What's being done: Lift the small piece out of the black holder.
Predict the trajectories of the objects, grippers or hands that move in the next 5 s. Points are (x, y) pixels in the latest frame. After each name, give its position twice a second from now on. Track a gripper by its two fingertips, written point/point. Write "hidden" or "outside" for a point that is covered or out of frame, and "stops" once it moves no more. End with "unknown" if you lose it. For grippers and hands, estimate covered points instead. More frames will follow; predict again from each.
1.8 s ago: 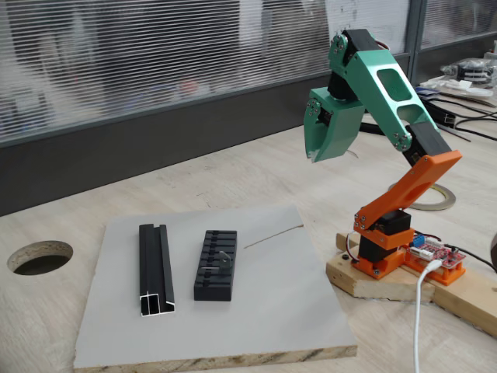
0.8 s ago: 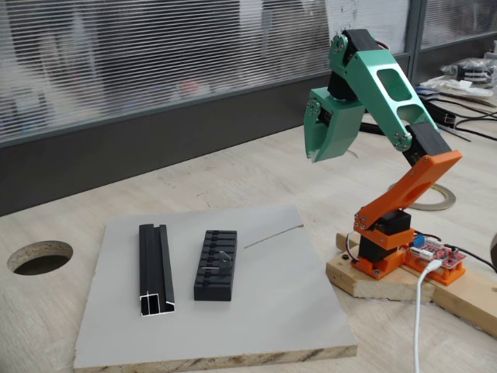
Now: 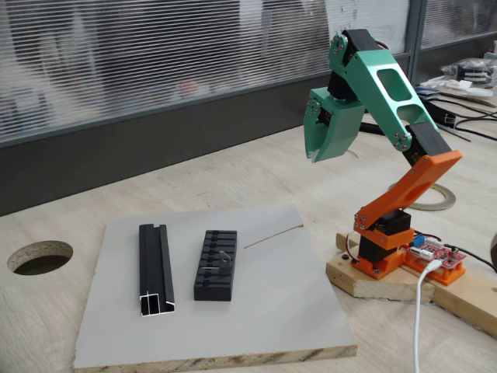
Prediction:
gripper: (342, 170)/(340, 168) (340, 171)/(338, 169) (279, 178)/(276, 175) (265, 225)/(265, 223) (265, 226)/(264, 224) (265, 226)/(264, 224) (265, 230)/(262, 211) (265, 229)/(262, 205) (266, 244)/(275, 218) (233, 254)/(242, 229) (243, 269)/(249, 242)

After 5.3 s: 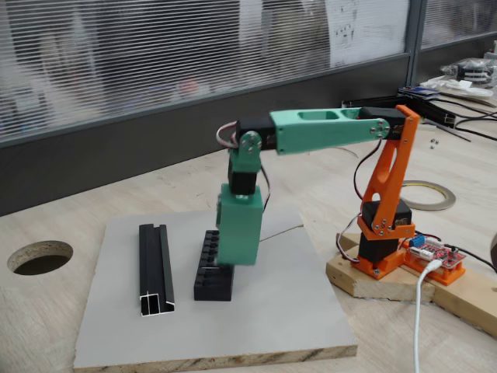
gripper: (245, 274)/(252, 246) (250, 284)/(259, 255) (250, 285)/(259, 255) (250, 285)/(259, 255) (250, 285)/(259, 255) (231, 288)/(242, 260) (250, 287)/(260, 257) (251, 275)/(263, 247) (251, 275)/(261, 247) (247, 265)/(257, 239) (246, 268)/(254, 246)

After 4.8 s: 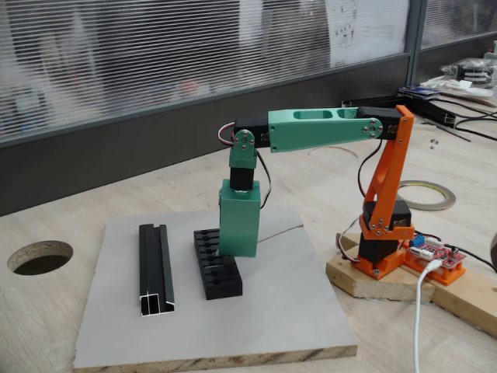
small metal bracket: (221, 261) (221, 261) (221, 261) (221, 261) (221, 261) (221, 261) (222, 263) (223, 266) (203, 253) (178, 207) (179, 194)
black slotted holder: (217, 263) (217, 263) (217, 263) (217, 263) (217, 263) (217, 263) (217, 266) (217, 269) (208, 269) stops
gripper: (247, 267)/(255, 244) (248, 268)/(249, 246) (262, 276)/(259, 254) (245, 278)/(244, 256) (253, 278)/(251, 256) (253, 278)/(251, 257) (253, 279)/(252, 271) (253, 277)/(253, 276) (233, 264)/(233, 263) (202, 223)/(202, 222) (201, 210)/(201, 210)

